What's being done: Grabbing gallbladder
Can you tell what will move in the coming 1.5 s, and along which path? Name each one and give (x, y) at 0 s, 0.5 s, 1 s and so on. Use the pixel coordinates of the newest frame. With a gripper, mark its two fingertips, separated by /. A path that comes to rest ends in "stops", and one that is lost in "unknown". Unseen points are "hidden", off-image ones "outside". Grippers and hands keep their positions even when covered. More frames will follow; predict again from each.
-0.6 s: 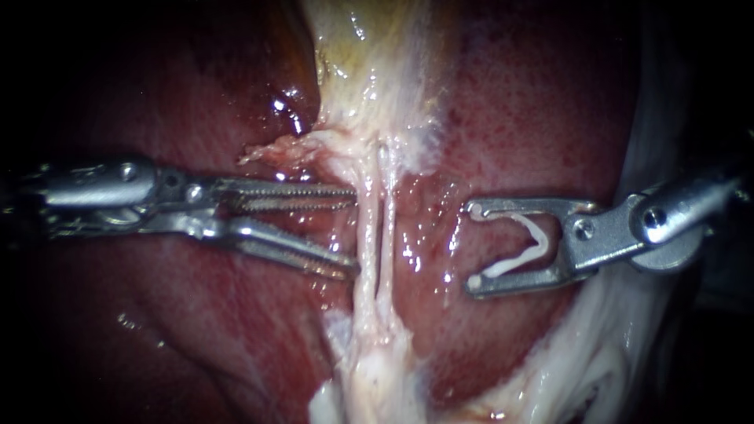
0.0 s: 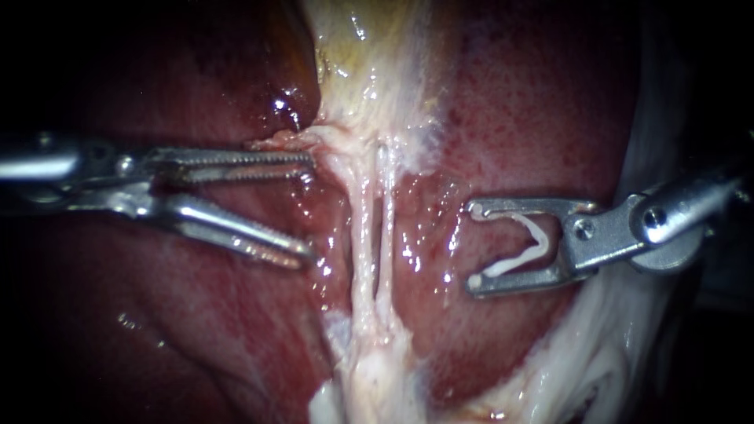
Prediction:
left gripper: (313, 160)/(310, 254) (308, 97)/(312, 186) (297, 91)/(301, 150) (284, 106)/(285, 125)

